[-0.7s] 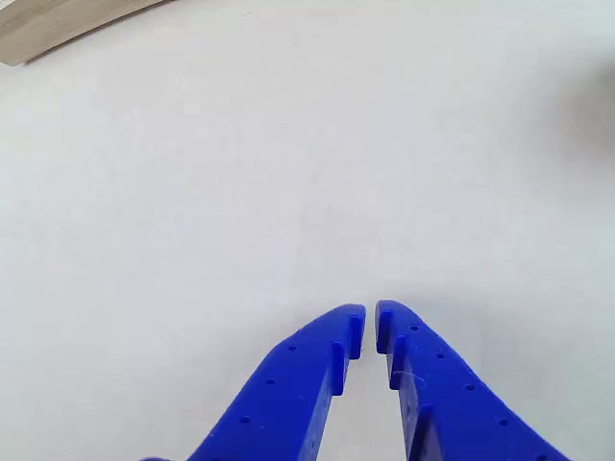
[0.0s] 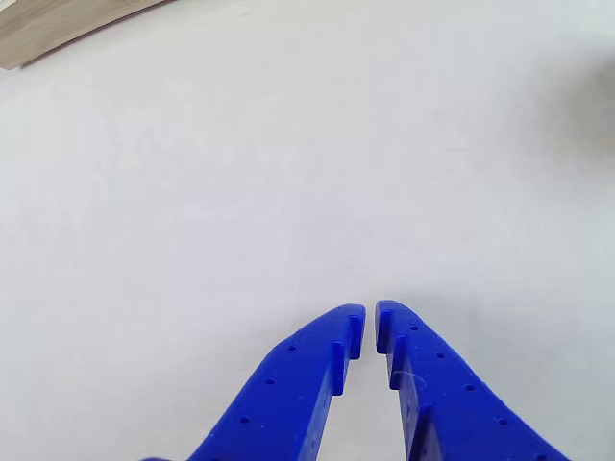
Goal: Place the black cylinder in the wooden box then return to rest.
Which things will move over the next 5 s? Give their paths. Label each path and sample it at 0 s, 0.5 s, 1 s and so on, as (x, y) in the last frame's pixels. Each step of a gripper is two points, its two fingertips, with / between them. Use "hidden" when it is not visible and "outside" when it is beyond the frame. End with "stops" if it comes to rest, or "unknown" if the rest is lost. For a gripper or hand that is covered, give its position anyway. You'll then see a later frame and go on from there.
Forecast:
black cylinder: hidden hidden (311, 128) (284, 206) (298, 249) (300, 274) (292, 303) (293, 331) (300, 340) stops
blue gripper: (358, 309)/(383, 305) (283, 304)/(384, 305) (208, 300)/(384, 305) (193, 299)/(384, 305) (187, 299)/(384, 305) (184, 300)/(384, 305) (184, 300)/(384, 305) (192, 299)/(386, 305) (206, 299)/(388, 305) stops

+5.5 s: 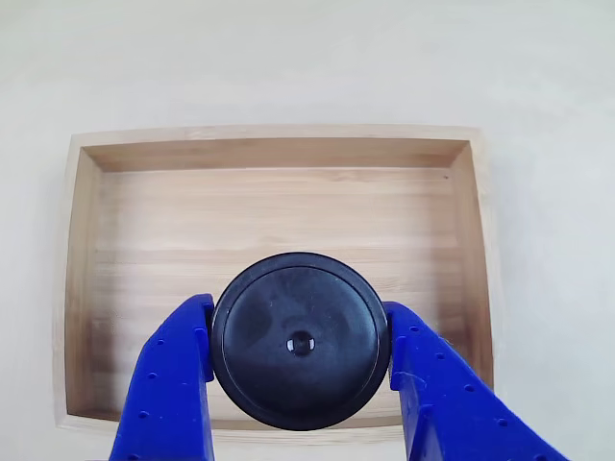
black cylinder: (300, 340) (300, 340) (300, 340) (298, 340) (295, 340) (281, 332) (271, 313) (293, 295) (312, 187) (314, 118) hidden
blue gripper: (206, 299)/(388, 305) (206, 299)/(388, 305) (206, 299)/(388, 305) (204, 299)/(387, 305) (194, 299)/(385, 305) (178, 300)/(384, 305) (169, 301)/(384, 305) (166, 301)/(384, 305) (267, 303)/(384, 305) (357, 309)/(383, 305) (358, 309)/(383, 305)

